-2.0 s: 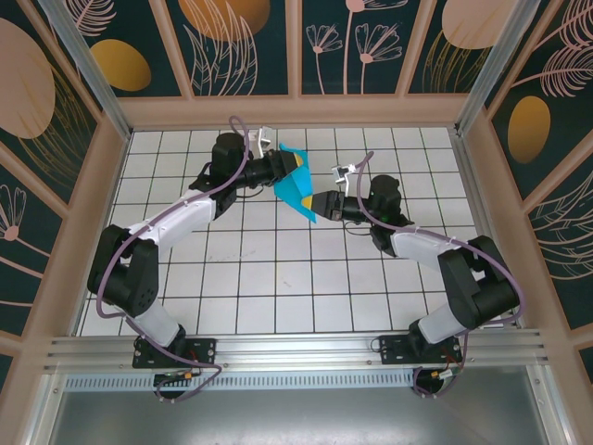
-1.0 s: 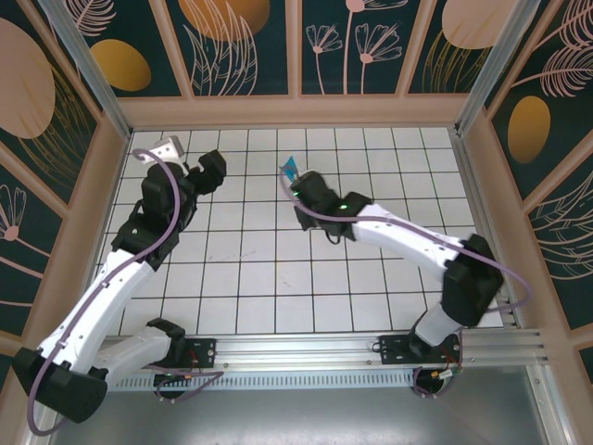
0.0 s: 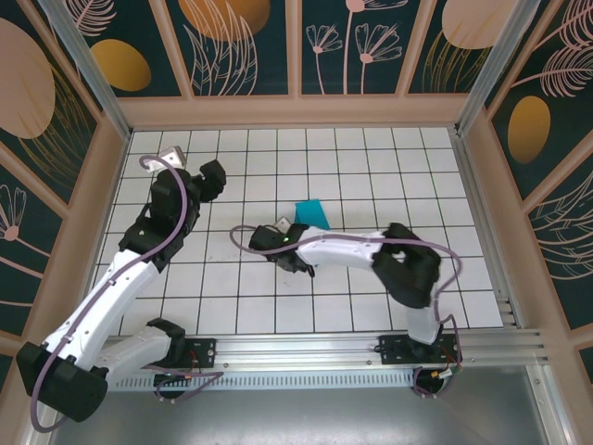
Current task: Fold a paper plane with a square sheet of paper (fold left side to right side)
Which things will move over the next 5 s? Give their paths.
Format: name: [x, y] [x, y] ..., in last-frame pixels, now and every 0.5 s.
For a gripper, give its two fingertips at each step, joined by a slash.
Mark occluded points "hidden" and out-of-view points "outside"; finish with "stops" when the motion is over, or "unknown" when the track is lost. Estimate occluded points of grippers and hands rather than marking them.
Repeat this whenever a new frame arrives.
blue folded paper: [313, 228] [313, 229] [312, 230] [311, 232] [307, 237] [306, 238] [305, 239] [302, 239] [306, 238] stops
robot's left gripper: [187, 174]/[212, 162] [259, 204]/[276, 196] [296, 209]/[310, 202] [305, 213]/[309, 212] [298, 220]/[300, 219] [304, 219]/[305, 219] [305, 220]/[306, 220] [293, 216]/[302, 216] [283, 205]/[300, 210] [302, 244]/[320, 255] [298, 247]/[315, 258]
robot's right gripper: [296, 256]/[312, 240] [332, 211]/[357, 209] [339, 215]/[357, 217] [338, 222]/[351, 224] [326, 217]/[335, 218] [312, 214]/[320, 214] [311, 220]/[316, 220] [314, 224]/[315, 224] [321, 221]/[321, 221] [322, 214]/[322, 214] [322, 214]/[322, 214]

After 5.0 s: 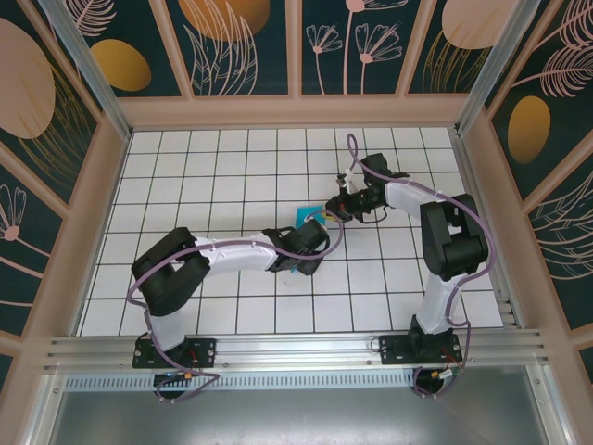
robot's left gripper: [298, 247]/[315, 258] [299, 248]/[313, 256] [305, 251]/[314, 257] [316, 251]/[322, 254] [313, 250]/[315, 250] [310, 247]/[311, 247] [307, 248]/[307, 248] [310, 248]/[310, 248] [311, 249]/[312, 249] [310, 249]/[313, 248] [295, 237]/[300, 233]
robot's right gripper: [322, 214]/[322, 214] [323, 216]/[324, 217] [327, 215]/[330, 217] [341, 207]/[350, 211] [331, 228]/[342, 232] [317, 232]/[329, 236] [311, 228]/[323, 232] stops

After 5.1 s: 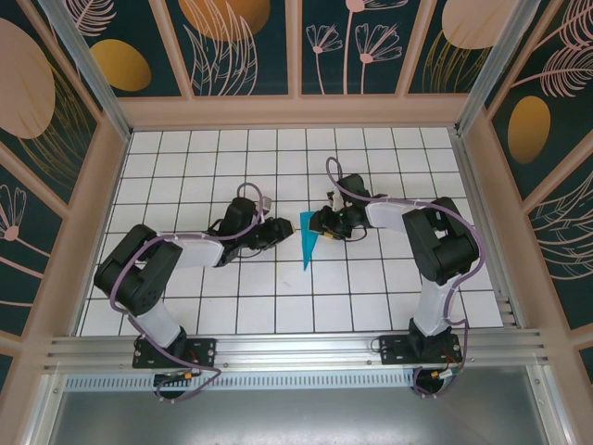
robot's left gripper: [291, 231]/[296, 228] [299, 227]/[303, 224] [302, 225]/[306, 222] [303, 224]/[308, 220] [305, 223]/[310, 219] [306, 224]/[310, 220] [307, 224]/[309, 222] [306, 225]/[309, 222] [299, 226]/[302, 222] [303, 225]/[305, 221] [306, 227]/[309, 223]

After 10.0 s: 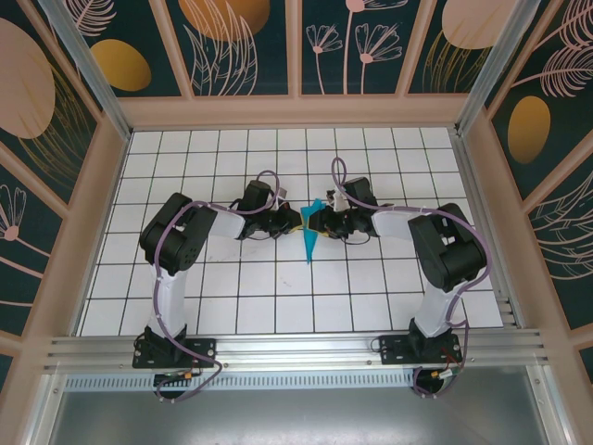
robot's left gripper: [305, 221]/[305, 221] [306, 219]/[306, 219] [306, 218]/[306, 218] [306, 218]/[306, 218] [306, 218]/[306, 218] [306, 218]/[306, 218] [306, 218]/[307, 217] [308, 215]/[308, 215] [307, 215]/[309, 214] [283, 212]/[288, 209] [290, 242]/[294, 239]

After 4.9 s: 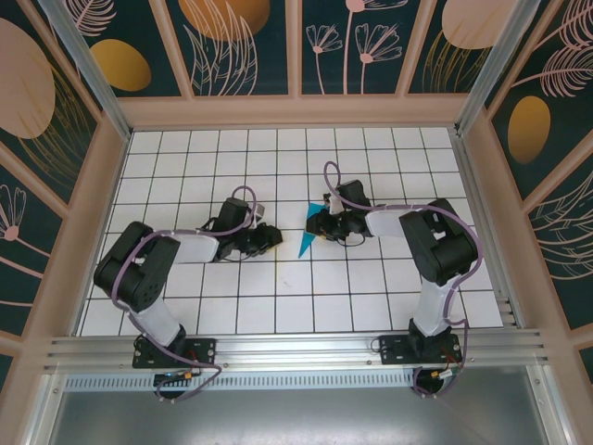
robot's left gripper: [281, 240]/[285, 238] [306, 248]/[309, 246] [311, 242]/[314, 240] [307, 248]/[311, 246] [306, 248]/[310, 246] [294, 240]/[301, 235] [302, 241]/[309, 237] [305, 242]/[311, 239] stops
robot's right gripper: [305, 229]/[311, 231] [305, 229]/[311, 231] [305, 229]/[311, 231] [305, 229]/[311, 231] [305, 229]/[311, 231] [306, 228]/[312, 230] [306, 226]/[312, 229] [306, 227]/[312, 229] [306, 226]/[313, 229] [311, 215]/[317, 218] [307, 224]/[314, 226]

